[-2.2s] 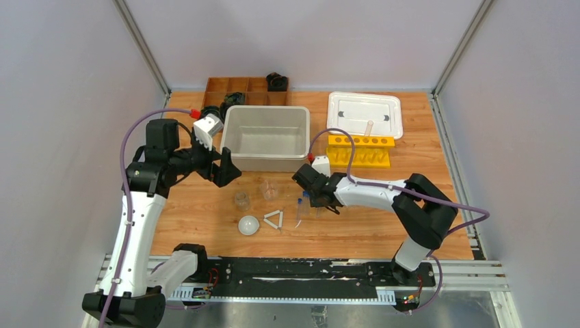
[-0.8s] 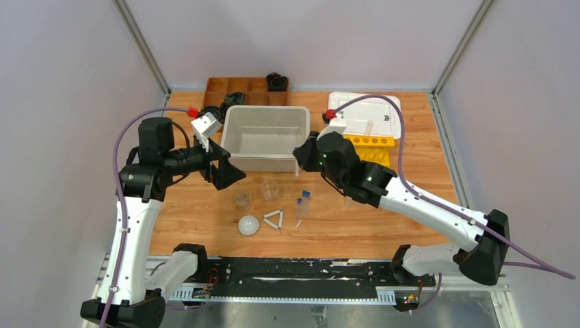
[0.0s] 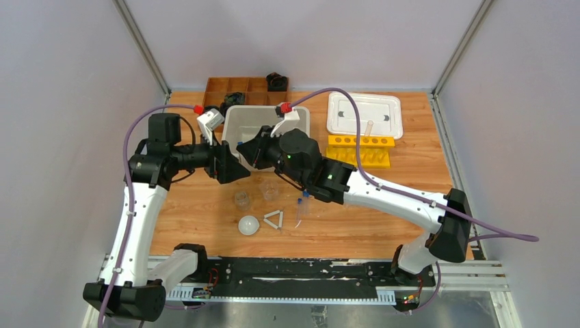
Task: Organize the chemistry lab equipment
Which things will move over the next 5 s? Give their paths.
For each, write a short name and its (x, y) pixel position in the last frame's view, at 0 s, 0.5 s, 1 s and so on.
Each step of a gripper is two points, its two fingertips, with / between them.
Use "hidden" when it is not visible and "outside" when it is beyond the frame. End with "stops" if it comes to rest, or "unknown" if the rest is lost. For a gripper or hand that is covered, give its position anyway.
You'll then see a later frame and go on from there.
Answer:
robot's left gripper: (239, 161)/(250, 171) (245, 166)/(247, 167) (239, 168)/(241, 171) (238, 168)/(240, 171) (231, 162)/(243, 179) (225, 160)/(243, 178) stops
robot's right gripper: (239, 146)/(241, 146) (239, 144)/(241, 144) (228, 140)/(242, 138) (229, 158)/(240, 155) (238, 160)/(239, 160) (339, 160)/(340, 159) (356, 172)/(358, 172) (356, 173)/(357, 173) stops

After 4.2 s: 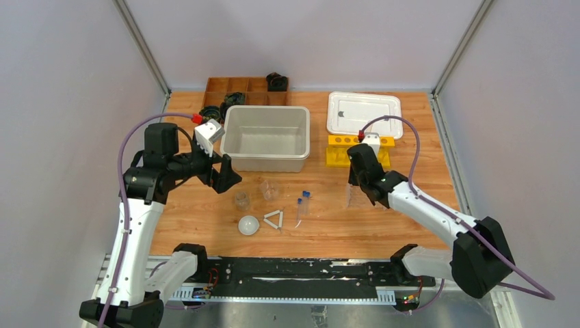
blue-capped test tube 2: (307, 204) (307, 204) (307, 204) (307, 204) (307, 204) (307, 204) (308, 204) (310, 205) (301, 198) (272, 179) (244, 161)
clear plastic tube rack: (366, 196) (366, 196) (366, 196) (361, 194) (355, 192) (355, 191) (355, 191) (355, 191) (355, 191) hidden hidden
robot's right gripper: (355, 172)/(357, 172) (355, 174)/(357, 174) (354, 180)/(356, 180) (347, 176)/(349, 176) (340, 175)/(350, 177) (333, 166)/(345, 167) (307, 198)/(317, 197) (310, 203)/(315, 202) (318, 191)/(318, 191) (288, 165)/(288, 165) (243, 160)/(243, 160)

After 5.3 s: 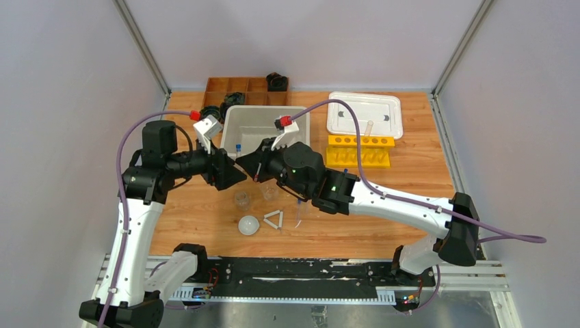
blue-capped test tube 2: (238, 158) (238, 157) hidden hidden (269, 170) (338, 190) (339, 191) (342, 193) hidden hidden (343, 193)
robot's right gripper: (239, 159)/(239, 159) (237, 159)/(239, 159) (234, 148)/(246, 147) (233, 157)/(238, 156) (272, 161)/(274, 160) (343, 183)/(345, 183) (345, 184)/(347, 183) (341, 181)/(343, 181) (341, 185)/(343, 184) (341, 187)/(343, 187) (343, 180)/(351, 180)

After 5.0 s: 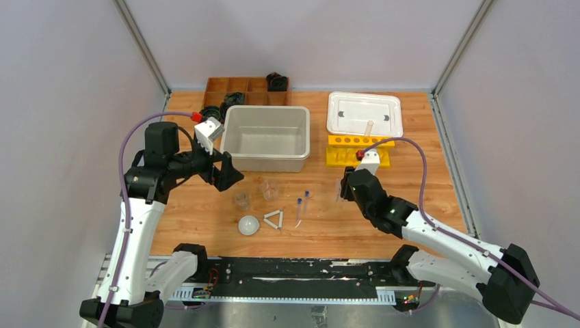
blue-capped test tube 3: (305, 202) (305, 202) (305, 202) (311, 203) (314, 189) (288, 172) (253, 157) hidden hidden hidden (246, 171)
robot's left gripper: (225, 157)/(244, 174) (225, 157)/(244, 174) (225, 157)/(244, 174) (224, 157)/(243, 174) (225, 157)/(244, 172) (235, 160)/(250, 174) (239, 158)/(249, 167) (244, 163)/(246, 165) (240, 169)/(242, 172) (237, 171)/(239, 174) (226, 161)/(243, 181)
robot's right gripper: (343, 180)/(351, 180) (313, 181)/(320, 181) (303, 199)/(312, 198) (310, 199)/(310, 199) (315, 179)/(315, 179) (267, 152)/(267, 152) (243, 153)/(243, 153) (240, 153)/(243, 153) (233, 146)/(247, 144) (234, 160)/(238, 158) (272, 158)/(274, 157)

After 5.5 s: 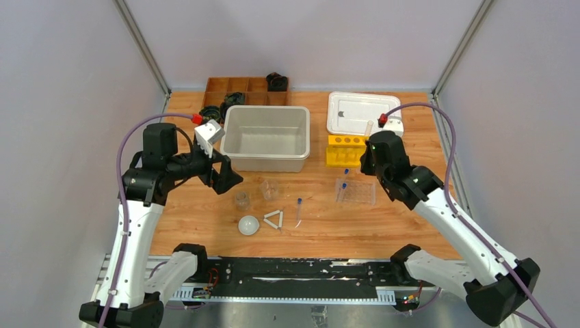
blue-capped test tube 4: (299, 208) (299, 208) (299, 208) (299, 208) (299, 208) (299, 208) (299, 207) (293, 194) (288, 181) (279, 167) (249, 158)
robot's right gripper: (364, 158)/(366, 158) (365, 171)/(366, 172) (362, 171)/(363, 171) (361, 171)/(363, 171) (360, 175)/(364, 176) (348, 157)/(359, 159) (295, 196)/(307, 193) (296, 207)/(303, 205) (303, 197)/(303, 197) (279, 162)/(280, 162) (247, 152)/(247, 152)

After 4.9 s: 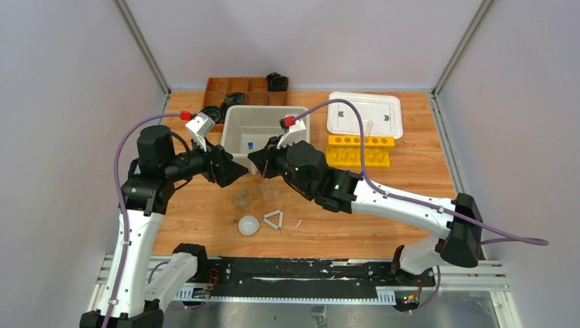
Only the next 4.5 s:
blue-capped test tube 4: (252, 159) (240, 155) (240, 156) hidden (241, 173) hidden hidden hidden hidden hidden
robot's left gripper: (233, 156)/(248, 168) (240, 158)/(248, 164) (243, 162)/(246, 164) (239, 170)/(241, 173) (237, 175)/(239, 178) (224, 163)/(242, 184) (221, 159)/(240, 177) stops
robot's right gripper: (251, 154)/(251, 154) (239, 153)/(240, 153) (235, 151)/(246, 149) (231, 160)/(244, 156) (237, 166)/(238, 165) (288, 165)/(288, 165) (365, 177)/(366, 177) (366, 187)/(367, 187) stops

